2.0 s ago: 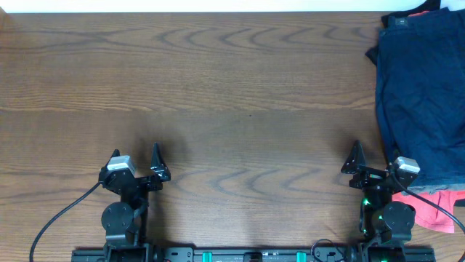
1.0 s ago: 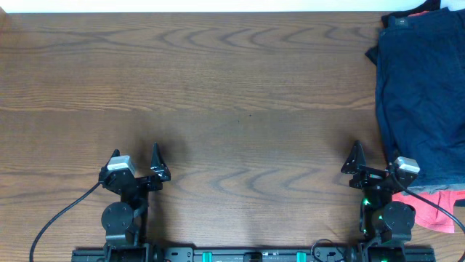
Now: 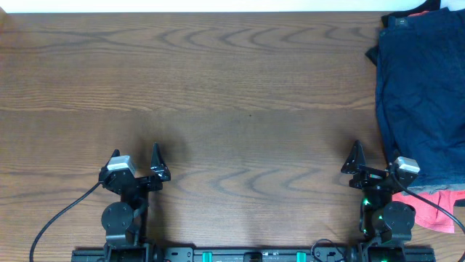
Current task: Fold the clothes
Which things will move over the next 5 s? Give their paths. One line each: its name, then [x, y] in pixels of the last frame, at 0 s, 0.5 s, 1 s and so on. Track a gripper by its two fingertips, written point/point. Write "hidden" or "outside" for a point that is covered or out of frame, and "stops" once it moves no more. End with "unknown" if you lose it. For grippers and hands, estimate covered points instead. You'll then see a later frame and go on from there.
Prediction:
robot's left gripper: [120, 150]/[157, 145] [120, 150]/[157, 145] [120, 150]/[157, 145] [120, 150]/[157, 145] [120, 150]/[157, 145] [122, 149]/[159, 145] [118, 126]/[157, 123] [128, 72]/[166, 69] [152, 83]/[183, 79] stops
robot's right gripper: [357, 141]/[394, 150] [357, 141]/[394, 150] [357, 141]/[394, 150] [357, 141]/[394, 150] [357, 141]/[394, 150] [359, 137]/[397, 144] [361, 115]/[408, 114] [366, 34]/[415, 28] [378, 33]/[412, 28] [384, 58]/[411, 55] [400, 68]/[403, 68]

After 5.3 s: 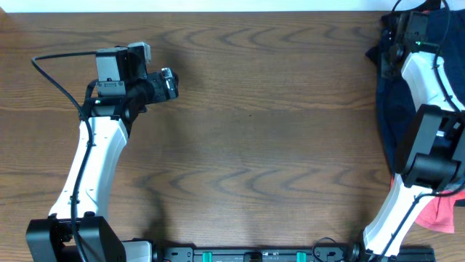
navy blue shorts: [424, 98] [408, 83] [299, 92] [294, 106] [294, 106] [294, 106] [294, 106] [282, 116] [264, 131] [246, 147] [237, 153]
robot's left gripper: [148, 81]/[177, 77] [142, 75]/[172, 71] [120, 85]/[151, 77] [128, 87]/[158, 80] [136, 92]/[165, 86] [134, 92]/[163, 86] [134, 92]/[163, 86] [126, 93]/[156, 86] [85, 94]/[115, 81] [61, 108]/[90, 91] [64, 107]/[93, 91]
robot's right gripper: [404, 67]/[404, 67] [362, 37]/[362, 37] [274, 53]/[275, 53] [271, 52]/[297, 39] [289, 66]/[302, 60] [288, 63]/[302, 56] [292, 67]/[301, 63] [298, 71]/[298, 71] [242, 80]/[242, 80] [165, 173]/[171, 155] [210, 105]/[230, 83]

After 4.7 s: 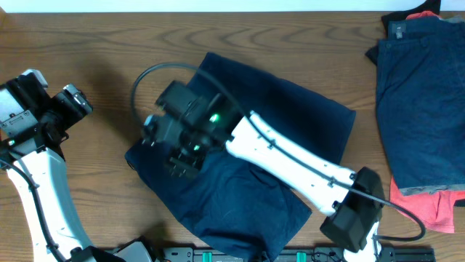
navy blue shorts: [238, 153] [235, 154] [235, 153] [234, 152] [236, 147] [240, 139] [244, 131] stops
robot's left gripper: [55, 111]/[83, 93] [88, 99]/[119, 87] [145, 95]/[175, 94] [150, 94]/[180, 95] [150, 94]/[180, 95] [154, 100]/[182, 101] [147, 117]/[176, 118] [129, 144]/[159, 140] [132, 150]/[161, 146] [144, 153]/[159, 144] [153, 153]/[154, 152]
robot's right gripper: [173, 169]/[184, 144] [241, 102]/[261, 90] [266, 120]/[291, 114] [272, 124]/[297, 122] [265, 87]/[287, 86] [263, 62]/[285, 60] [268, 63]/[299, 58] [269, 88]/[296, 85] [274, 76]/[305, 72] [299, 77]/[329, 77] [295, 78]/[322, 79]

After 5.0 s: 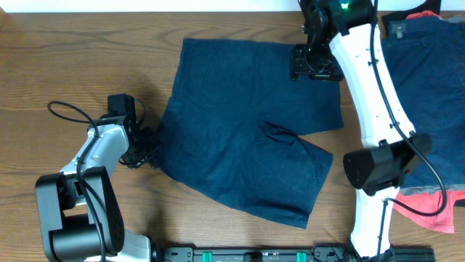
navy blue shorts: [246, 127] [247, 126] [247, 126] [247, 123] [246, 118] [243, 106] [246, 106] [248, 104] [248, 101] [248, 98] [252, 96]
robot's left gripper: [153, 153]/[154, 152] [149, 140]/[149, 140] [149, 140]/[149, 139] [149, 140]/[149, 139] [149, 146]/[150, 145] [144, 147]/[144, 146] [141, 136]/[141, 136] [141, 93]/[142, 93] [151, 72]/[151, 71] [153, 70]/[154, 69] [139, 81]/[167, 67]
robot's right gripper: [295, 78]/[322, 79] [302, 125]/[331, 126] [270, 210]/[292, 203] [277, 224]/[295, 218] [293, 215]/[293, 215] [329, 153]/[329, 153] [333, 100]/[333, 100] [319, 67]/[319, 67] [315, 62]/[315, 62] [316, 57]/[316, 57] [306, 54]/[337, 59]

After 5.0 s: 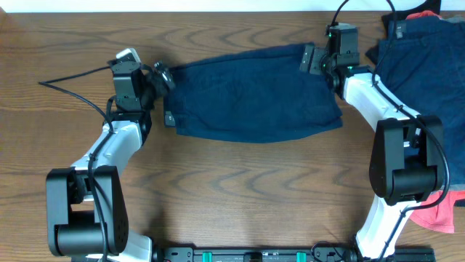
navy blue shorts: [252, 96] [252, 96] [252, 96] [252, 96] [249, 96] [241, 97] [232, 97] [235, 96] [254, 92] [260, 90] [262, 91]
robot's left gripper: [139, 81]/[167, 67] [157, 128]/[186, 118] [156, 99]/[186, 96] [158, 115]/[185, 113] [168, 115]/[191, 113] [184, 119]/[185, 119] [163, 109]/[165, 108] [177, 105]/[178, 104] [231, 72]/[233, 72] [260, 88]/[261, 88] [256, 85]/[283, 92]
robot's right gripper: [306, 54]/[337, 59] [301, 63]/[334, 61] [299, 70]/[332, 66] [300, 71]/[333, 66] [302, 71]/[334, 66] [310, 69]/[327, 67] [301, 85]/[301, 85] [289, 98]/[289, 98] [289, 98]/[289, 98] [288, 97]/[288, 97] [300, 61]/[308, 62]

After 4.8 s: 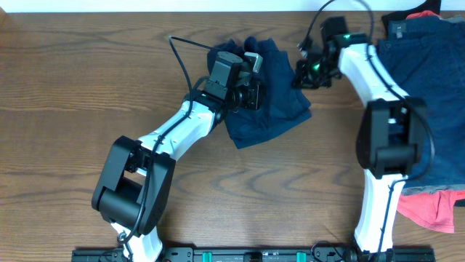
navy blue shorts: [262, 91] [262, 92] [262, 92] [262, 92] [263, 92] [263, 92] [254, 83] [199, 67] [148, 53] stops
robot's left gripper: [264, 88]/[269, 89] [248, 92]/[276, 98] [212, 111]/[240, 110] [199, 113]/[227, 114] [229, 109]/[257, 116] [260, 105]/[283, 126] [243, 97]/[268, 114] [167, 74]/[195, 68] [144, 69]/[165, 50] [158, 61]/[185, 53] [166, 72]/[193, 78]
robot's right gripper: [295, 81]/[295, 81] [303, 56]/[314, 57] [284, 68]/[300, 66] [283, 102]/[295, 100] [287, 71]/[319, 69] [331, 53]/[365, 57] [331, 53]/[365, 56] [332, 53]/[365, 56] [322, 54]/[354, 56] stops

